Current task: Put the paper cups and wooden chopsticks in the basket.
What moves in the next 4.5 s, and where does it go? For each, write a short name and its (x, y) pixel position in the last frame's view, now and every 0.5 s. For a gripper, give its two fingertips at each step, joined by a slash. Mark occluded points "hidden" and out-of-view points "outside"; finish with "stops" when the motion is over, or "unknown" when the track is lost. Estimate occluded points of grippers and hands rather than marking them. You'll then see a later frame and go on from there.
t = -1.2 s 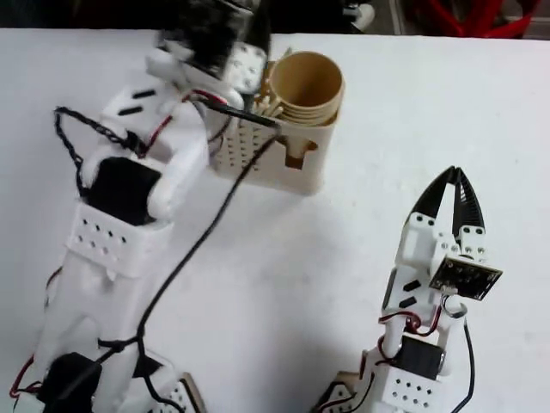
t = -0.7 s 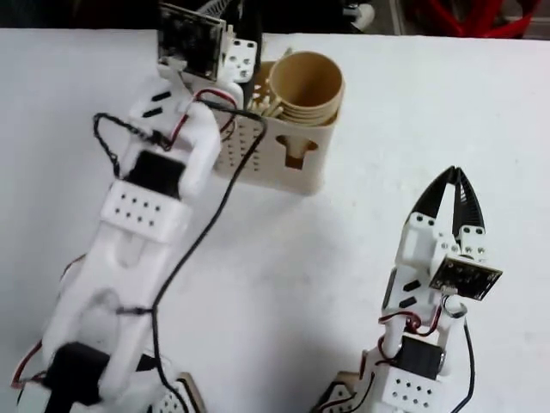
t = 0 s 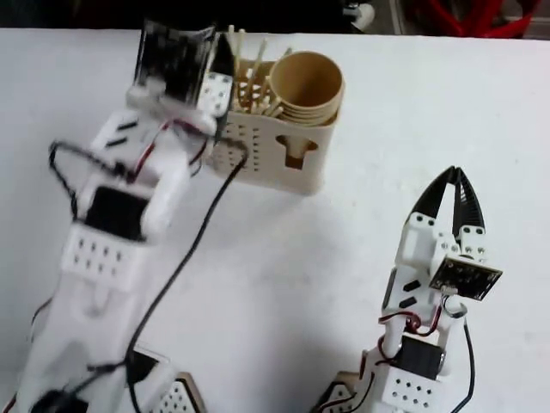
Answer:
left gripper: (217, 33)/(223, 33) (174, 99)/(180, 99) (155, 137)/(159, 137) (154, 172)/(158, 172) (145, 209)/(150, 209) (144, 263)/(150, 264) (133, 283)/(140, 283) stops
right gripper: (453, 167)/(459, 168) (447, 165)/(454, 166) (424, 163)/(430, 163) (390, 176)/(396, 176) (329, 191)/(334, 190) (299, 217)/(312, 208) (319, 268)/(330, 263) (329, 282)/(339, 280) stops

